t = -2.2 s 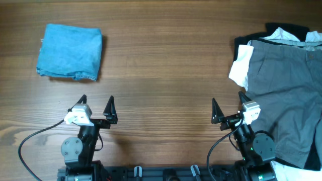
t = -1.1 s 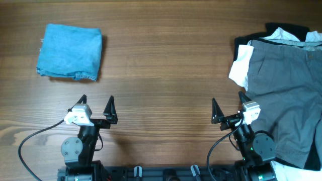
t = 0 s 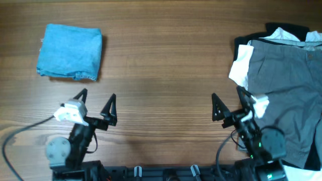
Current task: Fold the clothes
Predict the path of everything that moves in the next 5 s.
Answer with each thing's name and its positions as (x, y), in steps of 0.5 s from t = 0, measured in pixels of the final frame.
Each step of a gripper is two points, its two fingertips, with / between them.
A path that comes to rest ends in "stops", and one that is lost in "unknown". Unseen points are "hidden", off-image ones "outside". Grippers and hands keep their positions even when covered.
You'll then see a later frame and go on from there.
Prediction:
grey shorts: (286, 101) (286, 101) (286, 101) (286, 101) (286, 101) (286, 101) (284, 100) (272, 87) (230, 82) (207, 84) (207, 84)
robot's left gripper: (87, 89)/(113, 94) (81, 67)/(107, 64) (87, 72)/(112, 69) (93, 75)/(116, 71) (94, 76)/(116, 71) (94, 76)/(116, 71) (94, 76)/(116, 71) (93, 72)/(116, 68) (80, 66)/(105, 61) (83, 66)/(108, 63) (130, 59)/(146, 59)
robot's right gripper: (214, 92)/(237, 86) (204, 60)/(230, 60) (239, 44)/(259, 53) (252, 64)/(262, 69) (244, 64)/(259, 72) (256, 70)/(256, 71) (286, 40)/(286, 40) (277, 29)/(278, 29) (141, 66)/(153, 59) (167, 54)/(190, 48) (191, 47)/(214, 47)

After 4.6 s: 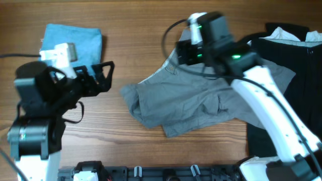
grey shorts: (207, 84) (207, 84) (207, 84) (207, 84) (207, 84) (201, 82) (169, 69) (137, 56) stops
robot's left gripper: (88, 67)/(113, 64) (138, 58)/(143, 58) (163, 68)/(165, 68) (165, 68)/(178, 71) (159, 64)/(162, 64) (165, 66)/(171, 67) (155, 62)/(155, 62) (91, 37)/(101, 31) (86, 42)/(98, 37) (84, 72)/(99, 65) (84, 75)/(99, 68)
robot's right gripper: (179, 48)/(201, 44) (192, 49)/(214, 49) (191, 51)/(214, 50) (192, 55)/(215, 54) (193, 56)/(215, 55) (193, 57)/(216, 56) (193, 57)/(216, 57) (202, 57)/(225, 59) (226, 59)/(227, 59) (244, 64)/(246, 65) (219, 52)/(227, 58)

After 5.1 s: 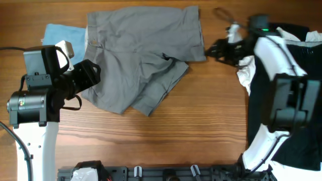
grey shorts: (137, 56) (137, 56) (137, 56) (146, 57) (164, 59) (164, 59) (164, 59) (165, 58) (171, 60) (175, 61) (174, 63)
robot's left gripper: (84, 75)/(99, 68) (84, 75)/(99, 68) (84, 75)/(100, 68) (83, 75)/(100, 67) (80, 80)/(96, 72) (91, 93)/(106, 86) (97, 88)/(114, 82) (97, 87)/(115, 81) (97, 89)/(115, 83) (112, 111)/(126, 106) (130, 111)/(131, 111)
robot's right gripper: (204, 55)/(215, 60) (181, 62)/(196, 62) (182, 69)/(190, 69) (219, 66)/(220, 66) (214, 59)/(229, 63) (207, 88)/(223, 93) (199, 112)/(213, 117) (213, 110)/(213, 110) (247, 87)/(250, 89) (241, 84)/(253, 92) (240, 83)/(253, 91)

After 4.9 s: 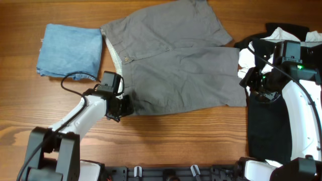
grey shorts: (175, 61) (172, 71) (164, 78) (164, 78) (164, 78) (164, 78) (164, 78) (164, 78) (163, 77) (163, 73) (174, 79)
folded blue denim garment: (70, 52) (70, 52) (70, 52) (70, 52) (70, 52) (70, 52) (70, 52) (70, 52) (70, 52) (70, 52) (69, 60)
robot's left gripper: (127, 112)/(133, 111) (114, 122)/(114, 122) (93, 111)/(93, 111) (93, 110)/(93, 110) (93, 110)/(93, 110) (93, 110)/(93, 110) (93, 110)/(93, 110) (93, 110)/(93, 110) (93, 110)/(93, 110) (94, 111)/(94, 111) (92, 121)/(92, 121)
robot's right gripper: (241, 83)/(253, 91) (240, 84)/(253, 92) (226, 113)/(236, 119) (208, 130)/(218, 136) (205, 142)/(218, 148) (206, 141)/(218, 148) (204, 141)/(218, 149) (205, 142)/(217, 149) (209, 143)/(209, 144) (216, 119)/(217, 119) (260, 82)/(260, 82)

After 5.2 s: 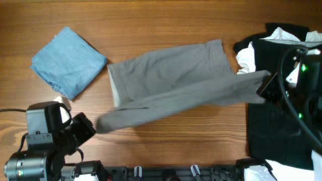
grey shorts: (178, 82) (186, 96) (186, 96) (185, 94) (181, 87) (180, 87) (180, 86) (180, 86) (180, 86) (180, 82) (180, 80)
robot's left gripper: (91, 122)/(91, 122) (91, 99)/(91, 99) (133, 96)/(134, 96) (141, 91)/(141, 91) (125, 63)/(125, 63) (133, 75)/(137, 74) (156, 126)/(173, 132) (159, 143)/(173, 150) (162, 150)/(162, 150) (137, 132)/(137, 132) (112, 120)/(112, 120)
robot's right gripper: (266, 77)/(267, 78) (248, 62)/(248, 62) (251, 62)/(251, 62) (248, 63)/(248, 64) (239, 59)/(239, 59) (244, 63)/(244, 63) (244, 63)/(245, 63) (244, 63)/(245, 63) (244, 63)/(245, 63) (245, 65)/(245, 66) (248, 70)/(249, 71)

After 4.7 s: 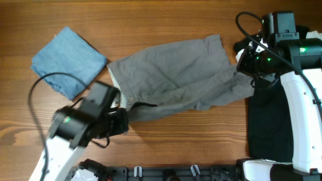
robot's left gripper: (124, 124)/(124, 124) (104, 113)/(104, 113) (108, 90)/(108, 90) (104, 81)/(119, 76) (114, 90)/(126, 85) (122, 104)/(125, 103) (121, 102)/(123, 102) (140, 86)/(140, 86) (142, 97)/(142, 97) (129, 95)/(129, 95) (143, 74)/(143, 74)
robot's right gripper: (245, 68)/(245, 68) (258, 73)/(258, 73) (240, 58)/(241, 58) (217, 43)/(233, 48) (225, 73)/(245, 79) (232, 87)/(233, 87) (239, 95)/(245, 98) (237, 80)/(244, 83) (209, 108)/(209, 108) (221, 99)/(221, 99) (206, 55)/(206, 55)

